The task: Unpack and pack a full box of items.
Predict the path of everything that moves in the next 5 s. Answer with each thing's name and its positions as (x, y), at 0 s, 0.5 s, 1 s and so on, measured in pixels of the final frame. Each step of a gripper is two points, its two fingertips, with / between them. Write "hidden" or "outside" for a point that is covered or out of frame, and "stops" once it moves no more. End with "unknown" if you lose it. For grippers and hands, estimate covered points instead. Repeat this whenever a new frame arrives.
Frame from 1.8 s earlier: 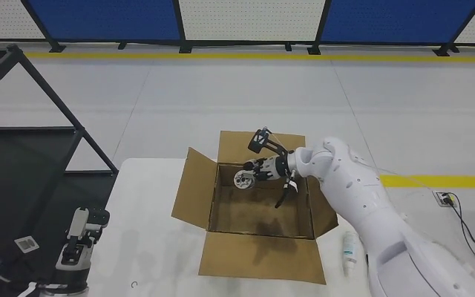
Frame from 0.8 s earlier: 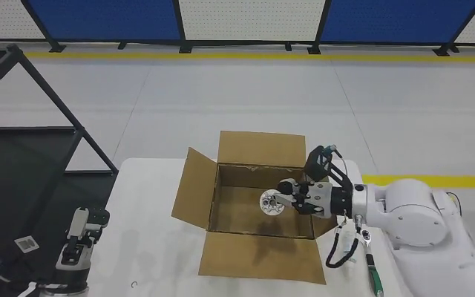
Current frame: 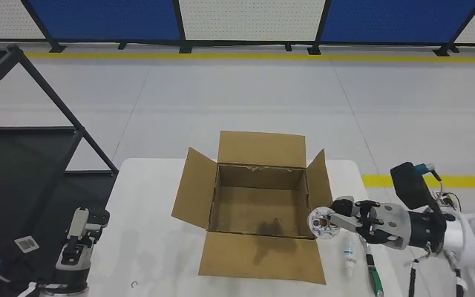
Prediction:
round metal part: (324, 223) (357, 247) (356, 275) (353, 281) (346, 270) (337, 256) (332, 248) stops
robot's left gripper: (97, 209)/(81, 211) (97, 209)/(81, 211) (97, 209)/(81, 211) (97, 209)/(81, 211) (97, 209)/(81, 211) (97, 209)/(81, 211) (97, 209)/(81, 211) (97, 209)/(81, 211) (97, 209)/(81, 211) (90, 214)/(75, 214) (90, 220)/(75, 221)
robot's right gripper: (327, 213)/(327, 212) (370, 237)/(370, 236) (359, 268)/(359, 267) (358, 274)/(358, 274) (350, 256)/(350, 256) (339, 246)/(339, 245) (335, 243)/(338, 241) (335, 247)/(348, 239) (353, 261)/(366, 238) (361, 270)/(372, 236) (326, 255)/(343, 224)

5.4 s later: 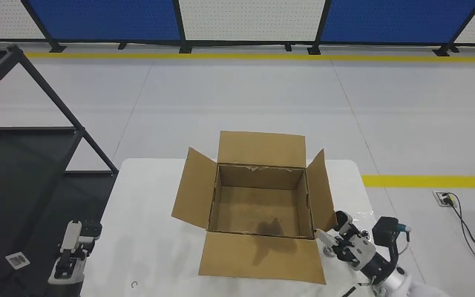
open cardboard box: (260, 203) (249, 202) (232, 218) (231, 218) stops
robot's left gripper: (88, 222)/(73, 224) (86, 222)/(70, 224) (85, 221)/(69, 223) (96, 227)/(88, 226) (134, 244)/(144, 246) (143, 234)/(159, 232) (134, 223)/(147, 218) (128, 217)/(138, 211) (105, 219)/(103, 215) (102, 221)/(99, 218) (102, 222)/(99, 219)
robot's right gripper: (314, 233)/(335, 214) (315, 219)/(318, 216) (309, 220)/(311, 218) (302, 229)/(320, 213) (323, 231)/(346, 210) (347, 228)/(367, 213) (347, 267)/(360, 231) (344, 278)/(358, 239) (324, 270)/(340, 227) (322, 264)/(338, 225) (324, 250)/(331, 233)

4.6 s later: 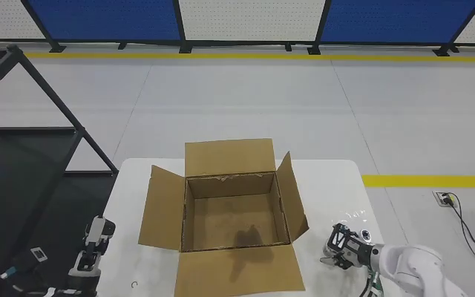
round metal part: (332, 248) (341, 254) (349, 260) (332, 250) (298, 229) (264, 208) (244, 200) (233, 202) (229, 204) (228, 206) hidden
robot's left gripper: (102, 221)/(99, 218) (102, 222)/(99, 219) (104, 222)/(99, 221) (102, 227)/(97, 227) (100, 227)/(95, 227) (57, 238)/(36, 239) (53, 239)/(29, 241) stops
robot's right gripper: (321, 263)/(337, 226) (324, 249)/(332, 231) (342, 264)/(350, 237) (349, 276)/(355, 245) (308, 269)/(316, 234) (242, 210)/(254, 185) (236, 208)/(248, 184) (220, 209)/(232, 192) (218, 210)/(231, 196) (217, 205)/(231, 194) (215, 211)/(229, 199)

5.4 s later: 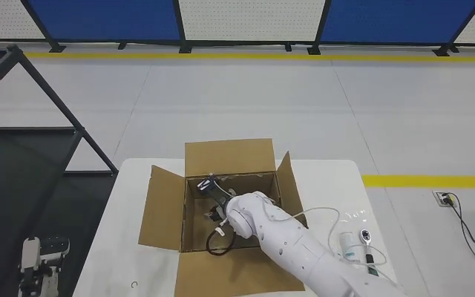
robot's right gripper: (204, 217)/(234, 193) (197, 213)/(230, 187) (206, 221)/(247, 186) (216, 218)/(259, 185) (252, 211)/(307, 176) (339, 215)/(397, 203) (367, 262)/(424, 258) (363, 256)/(419, 256) (361, 252)/(415, 251) (361, 254)/(413, 252) (358, 256)/(408, 255)

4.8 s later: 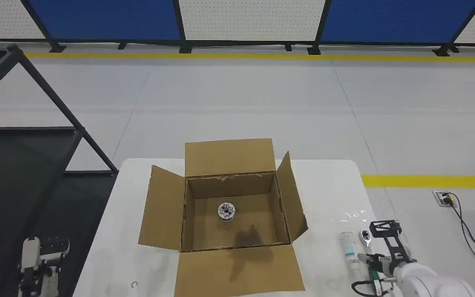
green-handled ratchet wrench: (372, 265) (372, 265) (371, 261) (371, 256) (370, 251) (370, 246) (369, 241) (367, 241) (341, 221) (314, 208) (289, 201)
robot's right gripper: (358, 256)/(408, 254) (363, 256)/(400, 256) (361, 258)/(390, 259) (362, 257)/(385, 258) (364, 256)/(380, 257) (373, 249)/(374, 249) (364, 228)/(366, 228) (361, 228)/(363, 228) (332, 210)/(333, 210) (298, 192)/(300, 191) (283, 190)/(285, 190)

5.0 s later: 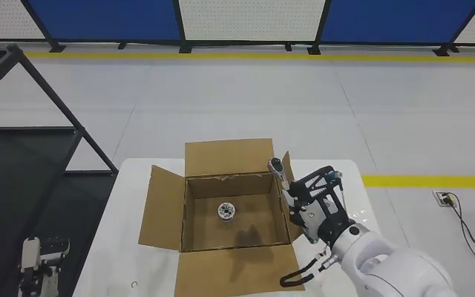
green-handled ratchet wrench: (292, 201) (246, 203) (251, 208) (252, 214) (252, 219) stops
robot's right gripper: (285, 189)/(286, 188) (237, 196)/(238, 195) (243, 200)/(244, 200) (244, 204)/(246, 203) (244, 205)/(246, 204) (243, 211)/(249, 205) (240, 205)/(240, 204) (243, 203)/(243, 203) (323, 196)/(326, 195) (337, 245)/(382, 237) (329, 251)/(371, 249)

